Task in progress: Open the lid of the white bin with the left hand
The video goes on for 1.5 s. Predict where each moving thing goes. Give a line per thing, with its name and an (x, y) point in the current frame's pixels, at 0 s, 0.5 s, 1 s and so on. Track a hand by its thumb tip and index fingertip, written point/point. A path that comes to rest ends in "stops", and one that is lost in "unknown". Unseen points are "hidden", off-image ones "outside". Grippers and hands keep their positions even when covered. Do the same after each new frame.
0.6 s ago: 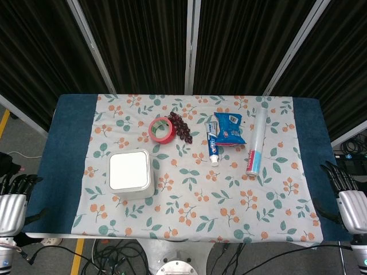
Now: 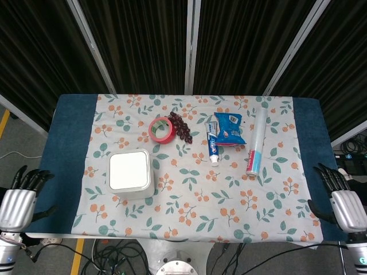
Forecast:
white bin lid: (129, 170) (129, 170) (129, 170) (127, 158)
left robot hand: (56, 208)/(54, 175) (102, 206)/(114, 176) (111, 206)/(126, 179) (84, 198)/(89, 166)
right robot hand: (309, 201)/(314, 167) (303, 202)/(306, 169) (305, 201)/(308, 169) (307, 200)/(310, 167)

